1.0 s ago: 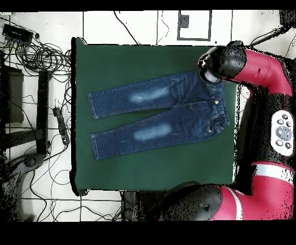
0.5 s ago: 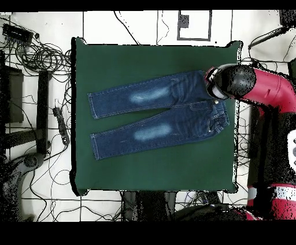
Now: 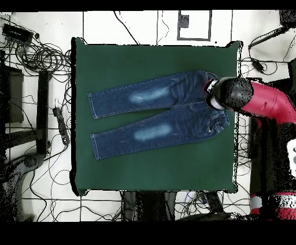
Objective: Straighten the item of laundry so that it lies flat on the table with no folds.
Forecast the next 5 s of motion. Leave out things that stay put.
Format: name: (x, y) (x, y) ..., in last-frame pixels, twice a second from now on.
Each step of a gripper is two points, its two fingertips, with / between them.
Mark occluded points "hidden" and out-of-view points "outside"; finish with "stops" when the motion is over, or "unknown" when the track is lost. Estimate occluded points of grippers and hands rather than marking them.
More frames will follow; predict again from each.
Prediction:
gripper: (217, 92)/(217, 92) (212, 99)/(212, 99) (212, 102)/(212, 102) (211, 104)/(211, 104) (206, 108)/(206, 108) (205, 113)/(205, 113) (209, 119)/(209, 119) (211, 122)/(211, 122) (205, 124)/(205, 124) (206, 123)/(206, 123) (209, 123)/(209, 123)

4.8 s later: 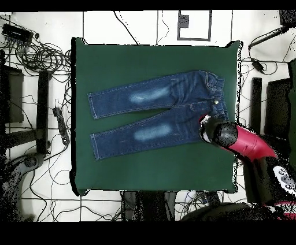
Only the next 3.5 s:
blue jeans: (162, 114) (162, 114) (162, 114) (162, 114) (163, 115) (164, 115) (167, 117) (168, 119)
gripper: (208, 123)/(208, 123) (213, 124)/(213, 124) (214, 126)/(214, 126) (213, 126)/(213, 126) (213, 126)/(213, 126) (217, 128)/(217, 128) (223, 132)/(223, 132) (223, 135)/(223, 135)

